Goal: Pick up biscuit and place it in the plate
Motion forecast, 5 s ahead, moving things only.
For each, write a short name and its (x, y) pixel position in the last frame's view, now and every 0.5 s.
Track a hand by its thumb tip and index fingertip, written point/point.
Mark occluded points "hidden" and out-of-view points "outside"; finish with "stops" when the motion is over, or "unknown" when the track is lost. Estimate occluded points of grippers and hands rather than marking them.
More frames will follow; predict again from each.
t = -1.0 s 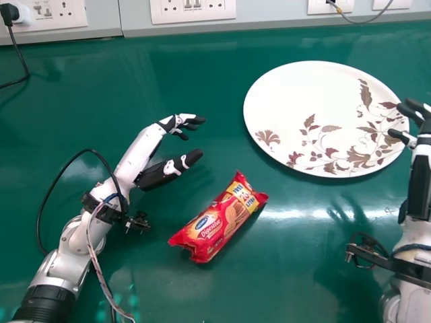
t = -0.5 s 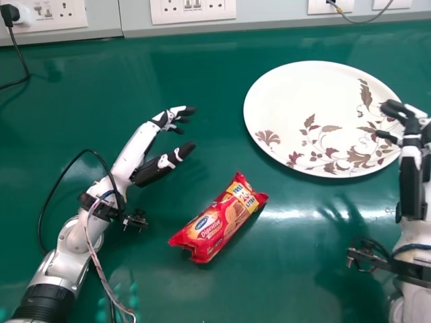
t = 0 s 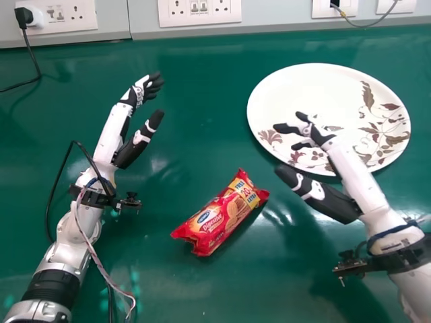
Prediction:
red biscuit packet: (220, 214) (220, 214) (220, 214) (220, 214) (217, 213) (212, 209) (212, 209) (220, 214) (221, 213) (223, 191) (253, 143)
left robot hand: (162, 112)/(160, 73) (145, 98)/(144, 67) (142, 96)/(140, 67) (141, 96)/(139, 67) (142, 96)/(140, 66) (141, 96)/(138, 64) stops
right robot hand: (275, 169)/(273, 127) (232, 188)/(230, 135) (220, 206)/(211, 157) (223, 220)/(209, 166) (222, 240)/(206, 183) (221, 247)/(204, 191) (215, 240)/(203, 192) (205, 230)/(202, 197) (199, 223)/(200, 195) (199, 201)/(202, 171) (226, 150)/(236, 116)

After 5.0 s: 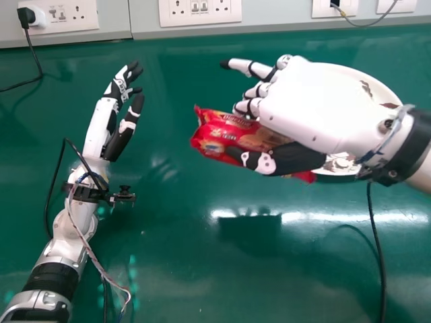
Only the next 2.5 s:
red biscuit packet: (253, 143) (338, 76) (355, 86) (341, 99) (327, 112) (327, 112)
right robot hand: (226, 150)/(236, 116) (306, 67)/(331, 42) (338, 59)/(362, 56) (334, 61)/(351, 61) (330, 63)/(340, 67) (377, 34)/(396, 21)

